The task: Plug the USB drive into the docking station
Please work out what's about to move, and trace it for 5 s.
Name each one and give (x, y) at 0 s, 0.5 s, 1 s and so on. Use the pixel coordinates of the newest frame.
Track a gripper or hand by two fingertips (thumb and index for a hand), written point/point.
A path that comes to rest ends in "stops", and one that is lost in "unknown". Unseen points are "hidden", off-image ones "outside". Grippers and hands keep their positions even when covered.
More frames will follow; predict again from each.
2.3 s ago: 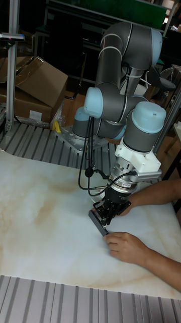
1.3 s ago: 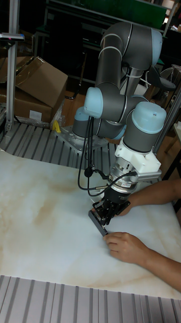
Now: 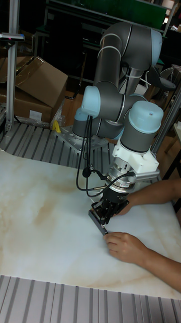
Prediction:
hand (farther from camera) on the left: (108, 216)/(91, 210) (104, 216)/(90, 210) (98, 216)/(88, 211) (98, 216)/(87, 212) (98, 215)/(87, 212) (98, 215)/(86, 212) (98, 214)/(86, 211) (98, 214)/(86, 211) (98, 214)/(86, 211) (98, 214)/(86, 211) (111, 220)/(101, 212)

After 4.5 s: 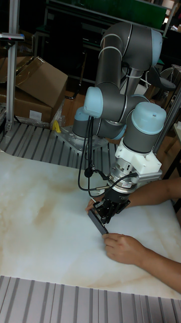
hand (farther from camera) on the left: (98, 214)/(86, 211) (111, 220)/(101, 212) (109, 219)/(99, 211) (99, 215)/(89, 209) (99, 215)/(89, 209) (99, 215)/(89, 209) stops

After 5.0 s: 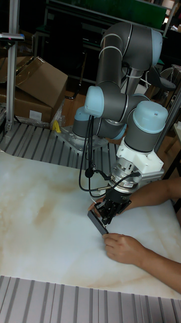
gray docking station: (98, 223) (98, 223) (98, 223) (98, 223) (98, 223) (98, 223) (98, 223) (98, 223) (96, 224) (95, 224) (94, 224)
hand (farther from camera) on the left: (99, 216)/(88, 210) (99, 216)/(88, 210) (99, 216)/(88, 210) (99, 216)/(88, 210) (99, 216)/(88, 210) (99, 216)/(88, 210) (99, 216)/(88, 210) (99, 217)/(88, 210) (100, 218)/(88, 213) (101, 219)/(87, 216) (102, 219)/(87, 217)

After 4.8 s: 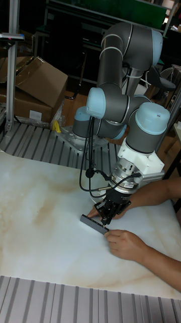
USB plug with white cable: (105, 225) (104, 223) (103, 222) (103, 222) (102, 222) (102, 223) (102, 223) (103, 223) (102, 223) (101, 222) (100, 221)
gray docking station: (94, 225) (94, 224) (94, 224) (92, 223) (90, 224) stops
black two-finger gripper: (104, 225)/(108, 224) (103, 223)/(107, 223) (102, 222)/(106, 222) (101, 222)/(105, 221) (101, 222)/(105, 221) (102, 223)/(105, 221) (102, 223)/(104, 221) (103, 224)/(104, 221) (102, 223)/(103, 221) (101, 222)/(102, 220) (100, 221)/(102, 219)
hand (farther from camera) on the left: (101, 219)/(87, 217) (103, 220)/(87, 217) (104, 221)/(87, 217) (104, 223)/(86, 218) (104, 225)/(86, 219) stops
hand (nearer to camera) on the right: (110, 231)/(104, 235) (110, 230)/(105, 235) (109, 230)/(104, 234) (108, 228)/(102, 233) stops

